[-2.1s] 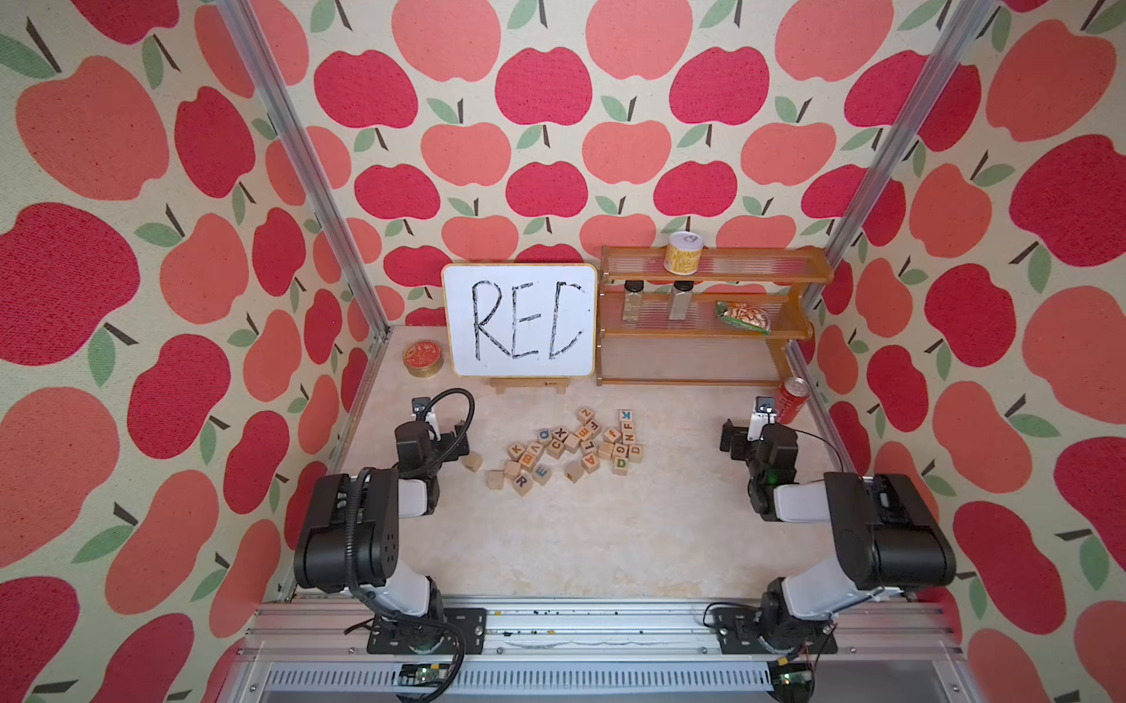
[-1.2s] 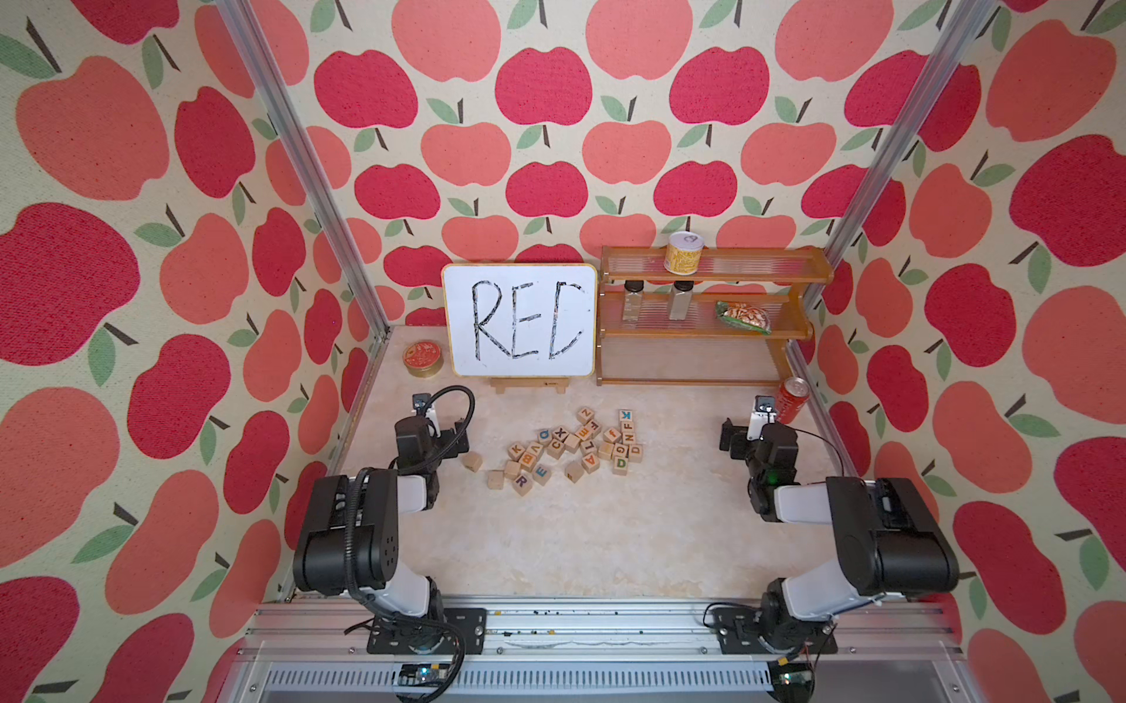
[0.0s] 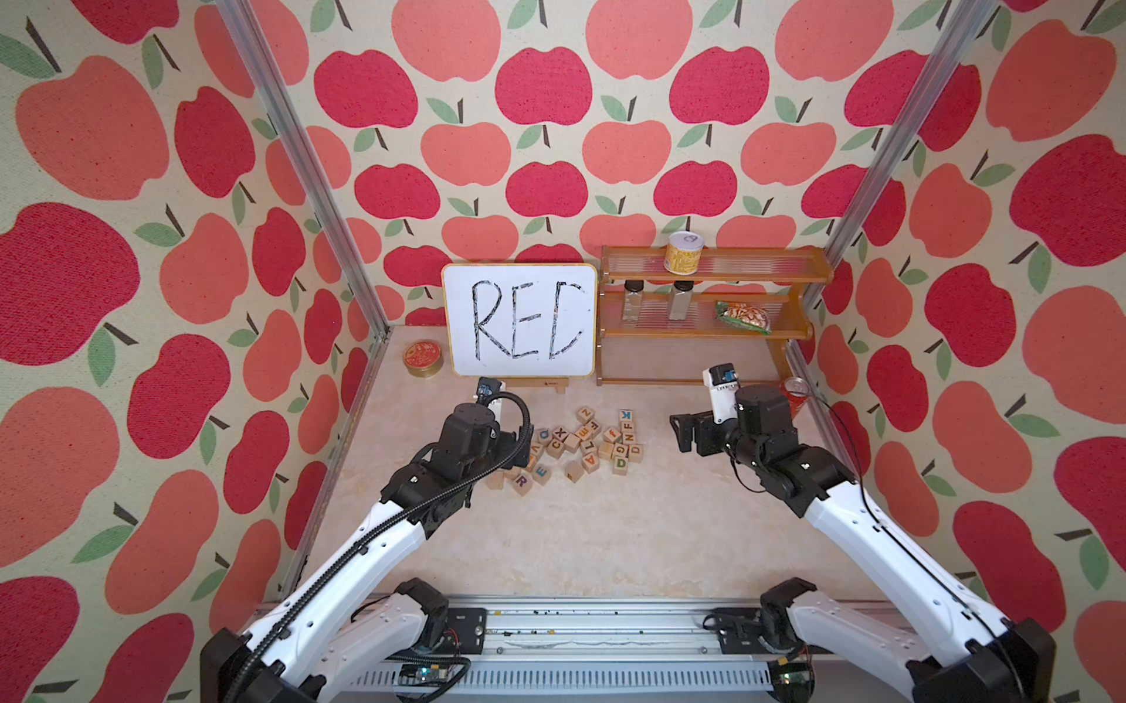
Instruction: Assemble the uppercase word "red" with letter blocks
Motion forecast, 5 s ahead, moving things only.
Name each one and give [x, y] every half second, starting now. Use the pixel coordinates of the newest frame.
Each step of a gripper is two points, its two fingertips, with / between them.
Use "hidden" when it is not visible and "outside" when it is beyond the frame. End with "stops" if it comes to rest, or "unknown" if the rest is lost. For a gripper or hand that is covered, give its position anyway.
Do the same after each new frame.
robot's left gripper: [482, 419]/[529, 428] [473, 457]/[522, 463] [485, 485]/[532, 487] [494, 495]/[533, 493] [499, 493]/[531, 489] [510, 479]/[542, 479] [513, 479]/[544, 484] [524, 483]/[549, 488] [523, 488]/[539, 492] [532, 490]/[543, 493] [545, 504]/[557, 506]
robot's right gripper: [674, 418]/[717, 411] [651, 464]/[691, 455] [632, 477]/[673, 467] [625, 473]/[666, 462] [623, 469]/[664, 458] [620, 461]/[662, 449] [624, 455]/[666, 445] [625, 453]/[668, 444] [625, 454]/[667, 444] [625, 455]/[667, 445] [621, 482]/[662, 468]

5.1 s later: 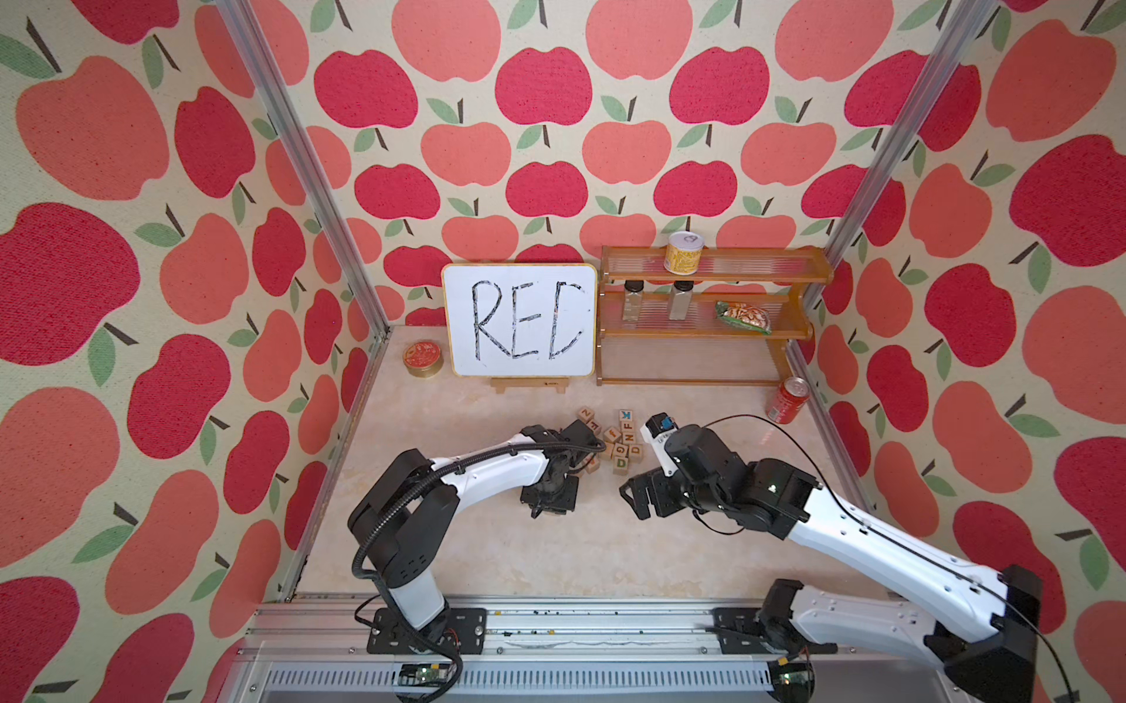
robot's left gripper: [548, 507]/[560, 509] [558, 528]/[571, 530] [560, 535]/[572, 537] [559, 536]/[572, 538] [554, 535]/[577, 538] [538, 517]/[585, 521] [523, 495]/[570, 494] [509, 483]/[554, 477] [518, 482]/[557, 466] [518, 479]/[549, 456] [523, 482]/[548, 456]
robot's right gripper: [621, 489]/[661, 475] [618, 523]/[657, 503] [621, 531]/[659, 512] [625, 531]/[664, 512] [626, 529]/[665, 511] [624, 530]/[664, 512] [628, 513]/[669, 497] [626, 493]/[666, 480] [610, 484]/[648, 469] [601, 479]/[638, 462] [597, 478]/[634, 462]

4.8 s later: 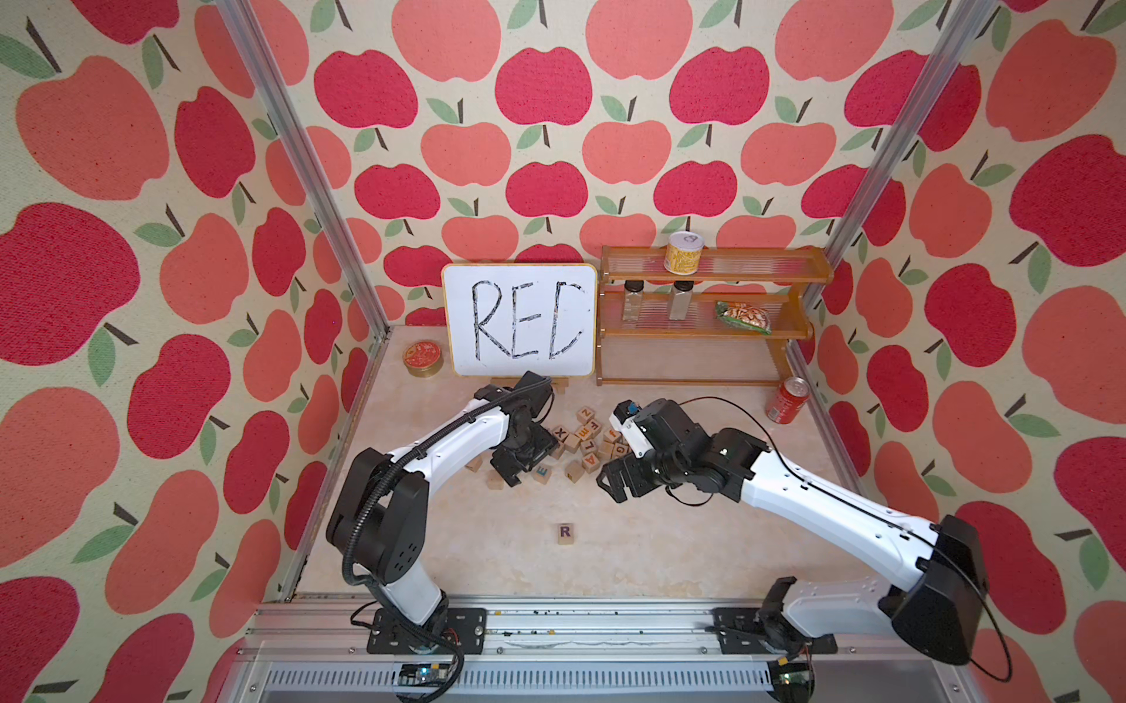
wooden block with blue E: [540, 473] [540, 473] [540, 473] [540, 473] [540, 473] [544, 469] [555, 474] [570, 482] [579, 492] [585, 505] hidden
robot's left gripper: [520, 481]/[548, 456] [530, 481]/[547, 462] [533, 483]/[549, 465] [534, 485]/[548, 468] [537, 486]/[544, 477] [541, 478]/[550, 471] [553, 480]/[564, 475] [566, 490]/[577, 486] [572, 500]/[584, 497] [577, 513]/[589, 510] [581, 530]/[594, 528]
robot's right gripper: [598, 479]/[635, 462] [596, 478]/[633, 461] [596, 474]/[633, 457] [598, 473]/[634, 456] [599, 472]/[636, 456] [605, 476]/[642, 460] [614, 484]/[651, 470] [624, 493]/[661, 481] [621, 507]/[659, 493] [621, 514]/[661, 501] [622, 522]/[662, 510]

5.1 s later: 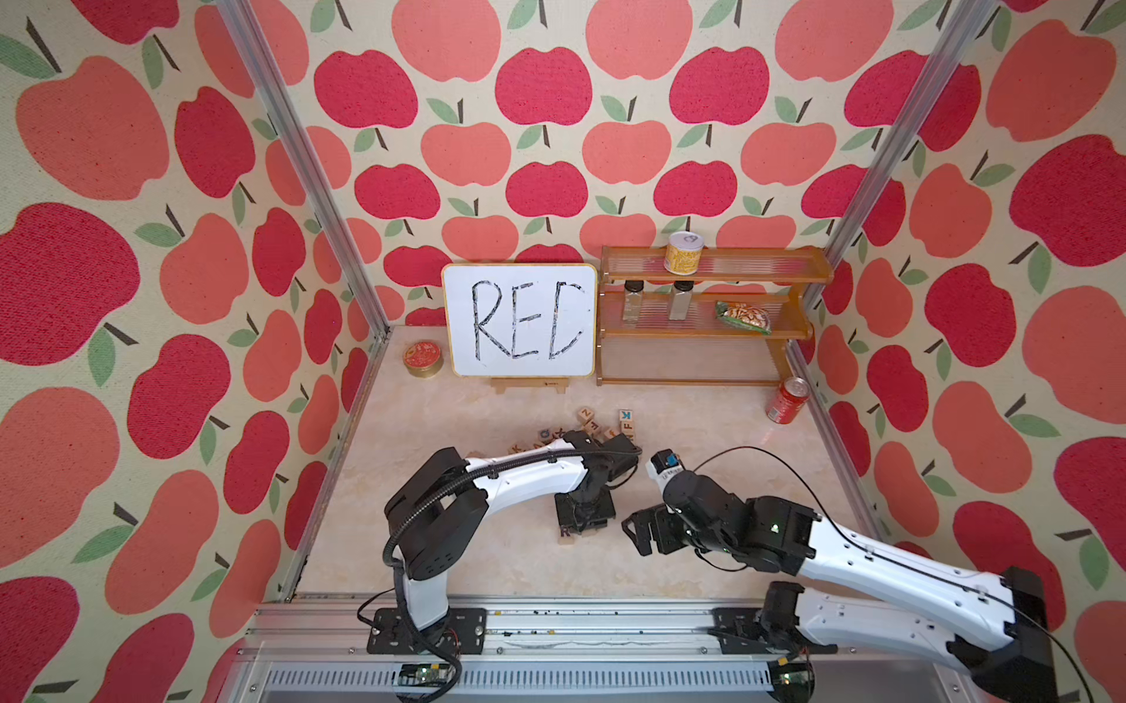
robot's left gripper: [581, 532]/[594, 530] [588, 535]/[600, 533] [586, 539]/[598, 537] [587, 537]/[599, 535] [584, 534]/[597, 533] [581, 532]/[600, 531] [580, 526]/[603, 525] [561, 517]/[606, 515] [549, 503]/[595, 497] [534, 499]/[580, 487] [522, 496]/[567, 479]
robot's right gripper: [622, 524]/[662, 512] [628, 526]/[668, 515] [632, 529]/[672, 518] [636, 530]/[676, 520] [638, 531]/[678, 520] [639, 530]/[679, 520] [639, 530]/[679, 519] [641, 521]/[681, 512] [634, 505]/[674, 498] [627, 487]/[667, 482] [615, 472]/[656, 469]

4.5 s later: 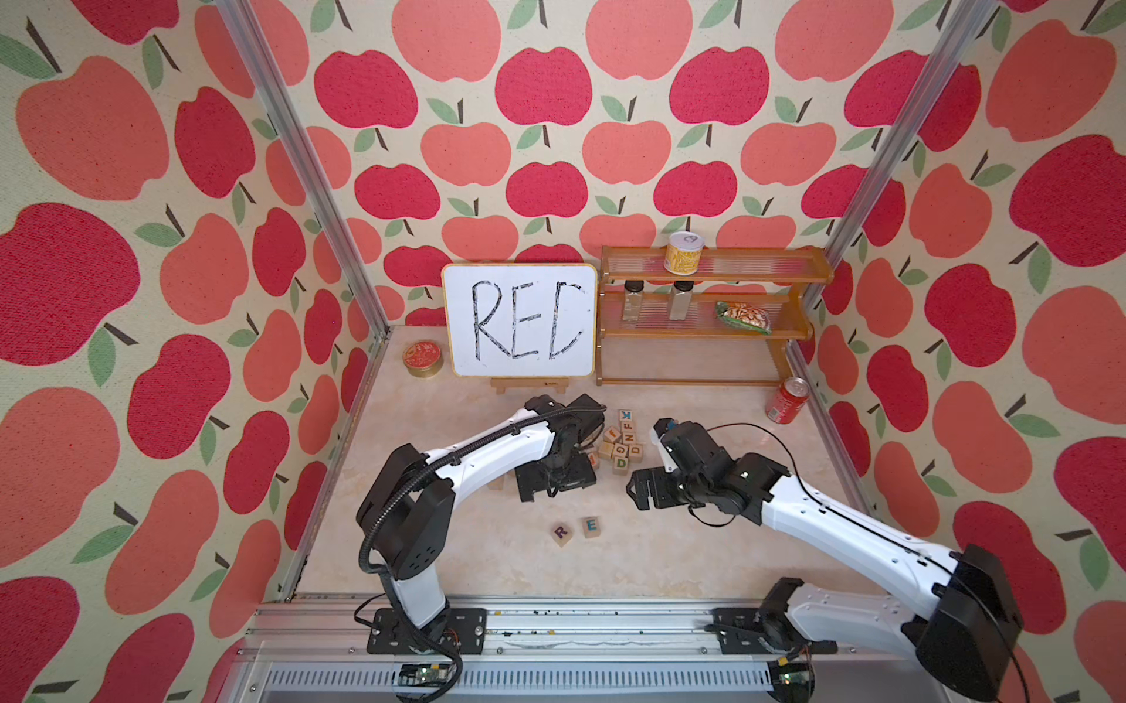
robot's left gripper: [534, 499]/[580, 487] [522, 496]/[567, 479] [512, 490]/[557, 472] [512, 487]/[556, 470] [516, 482]/[559, 467] [521, 480]/[564, 467] [524, 482]/[568, 470] [525, 490]/[569, 479] [521, 498]/[565, 489] [507, 523]/[550, 515] [499, 531]/[543, 523]
robot's right gripper: [627, 487]/[667, 482] [615, 472]/[656, 469] [618, 464]/[643, 464] [614, 460]/[636, 461] [612, 464]/[629, 465] [614, 464]/[626, 465] [617, 469]/[629, 470] [608, 483]/[621, 482] [596, 498]/[609, 497] [594, 510]/[608, 509] [606, 516]/[620, 515]

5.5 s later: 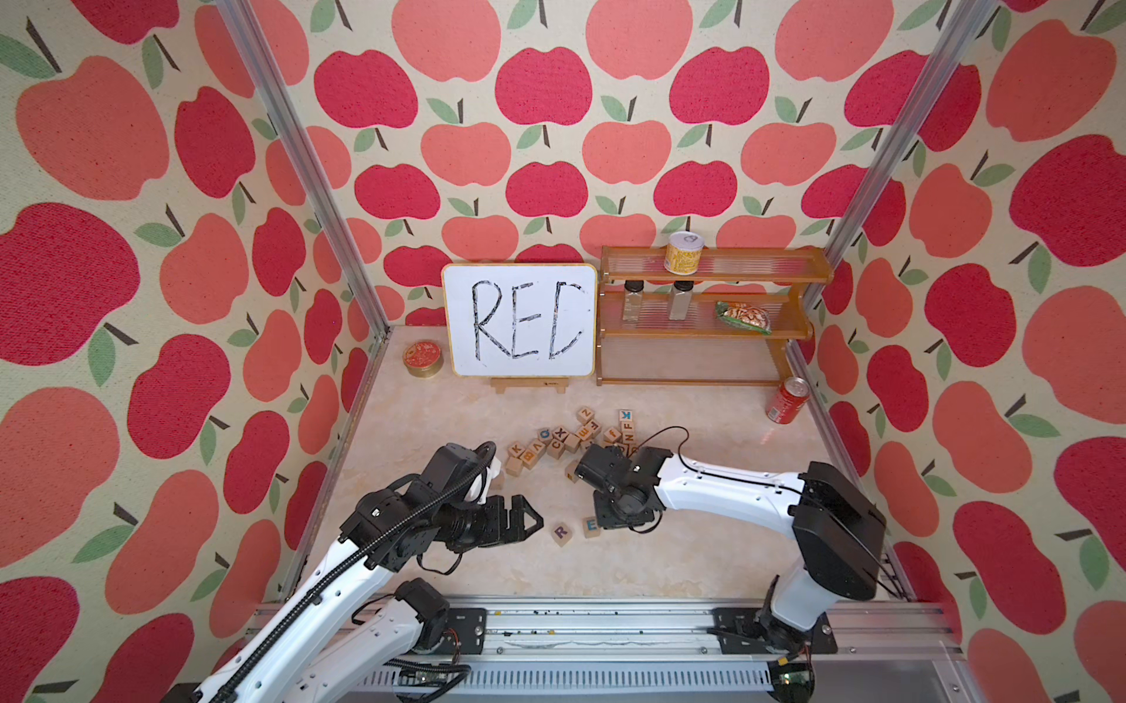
robot's left gripper: [497, 533]/[540, 524] [497, 533]/[540, 524] [497, 533]/[540, 524] [497, 533]/[540, 524] [496, 535]/[539, 526] [495, 537]/[539, 527] [496, 537]/[539, 528] [504, 543]/[544, 527] [512, 555]/[539, 542] [524, 555]/[548, 547] [532, 535]/[556, 529]
robot's right gripper: [604, 515]/[617, 515] [603, 517]/[616, 516] [602, 520]/[615, 519] [602, 520]/[616, 519] [601, 522]/[615, 522] [600, 525]/[615, 524] [600, 521]/[619, 520] [610, 510]/[635, 509] [611, 502]/[657, 502] [630, 507]/[675, 508] [641, 503]/[686, 506]

